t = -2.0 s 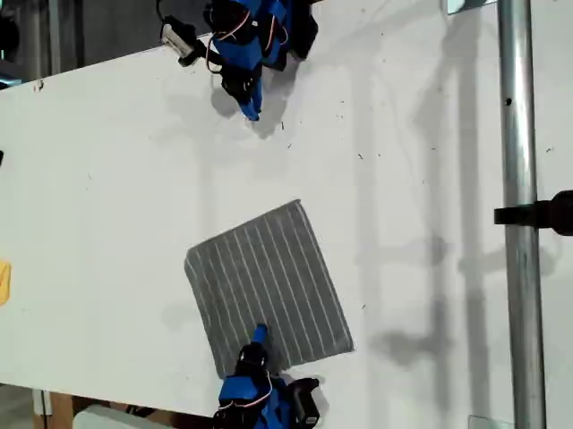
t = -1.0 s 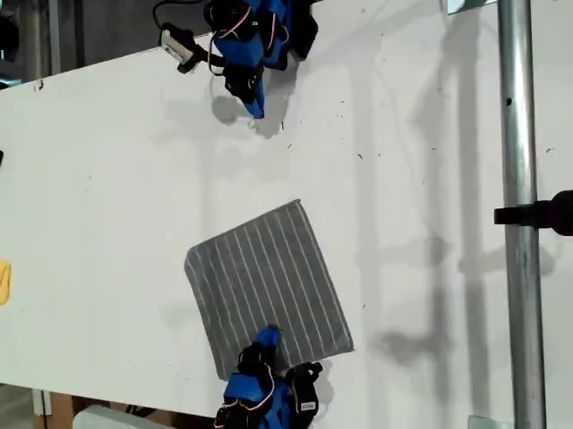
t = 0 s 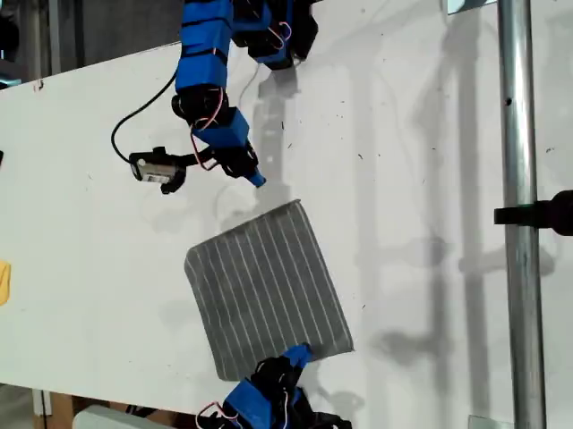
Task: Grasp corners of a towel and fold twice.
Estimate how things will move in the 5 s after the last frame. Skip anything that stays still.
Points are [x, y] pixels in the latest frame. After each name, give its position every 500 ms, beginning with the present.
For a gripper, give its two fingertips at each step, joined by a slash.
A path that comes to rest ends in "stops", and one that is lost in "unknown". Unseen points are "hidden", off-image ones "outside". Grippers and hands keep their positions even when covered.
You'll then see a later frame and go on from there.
robot's left gripper: [307, 343]/[307, 343] [339, 367]/[336, 375] [340, 370]/[327, 388] [336, 372]/[326, 390] [335, 371]/[327, 390] [334, 372]/[326, 390] [329, 366]/[322, 385] [328, 365]/[321, 383] [322, 356]/[315, 375] [311, 336]/[302, 361] [320, 328]/[314, 350]
robot's right gripper: [255, 178]/[255, 179] [274, 199]/[286, 211] [275, 203]/[303, 217] [273, 200]/[303, 214] [277, 212]/[303, 224] [275, 212]/[293, 222] [279, 200]/[301, 210] [281, 190]/[290, 194] [282, 190]/[282, 190] stops

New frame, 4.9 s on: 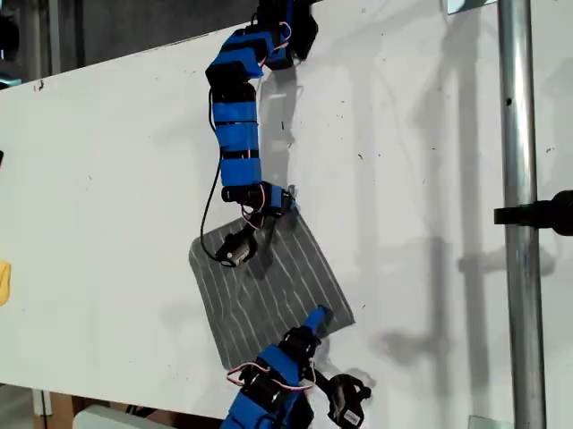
gray striped towel: [269, 282] [269, 282] [270, 282] [270, 278] [272, 271] [264, 274] [243, 283] [245, 282] [250, 282] [250, 280] [249, 272]
robot's left gripper: [319, 329]/[312, 351] [327, 321]/[321, 343] [341, 313]/[337, 328] [340, 306]/[340, 307] [324, 301]/[323, 301] [286, 317]/[286, 317] [247, 333]/[247, 334] [246, 332]/[247, 333] [274, 331]/[274, 331] [273, 344]/[275, 362] [279, 356]/[280, 363]
robot's right gripper: [280, 191]/[280, 191] [278, 191]/[279, 192] [278, 191]/[279, 192] [277, 191]/[277, 191] [262, 177]/[262, 177] [240, 205]/[240, 205] [185, 227]/[185, 227] [195, 228]/[195, 228] [229, 225]/[229, 225] [223, 221]/[226, 226] [219, 192]/[230, 213]

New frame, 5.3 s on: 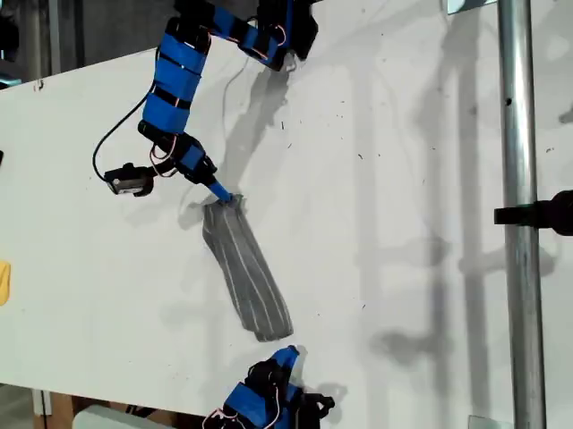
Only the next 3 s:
gray striped towel: [248, 268] [248, 268] [250, 270] [252, 267] [254, 181] [256, 177] [256, 185]
robot's left gripper: [290, 347]/[290, 347] [304, 333]/[304, 333] [303, 334]/[304, 334] [304, 334]/[304, 334] [304, 334]/[304, 334] [304, 334]/[304, 334] [298, 332]/[298, 333]
robot's right gripper: [211, 170]/[222, 195] [209, 158]/[215, 187] [217, 198]/[220, 219] [230, 212]/[231, 214] [233, 109]/[233, 110] [246, 184]/[246, 189] [200, 178]/[198, 191]

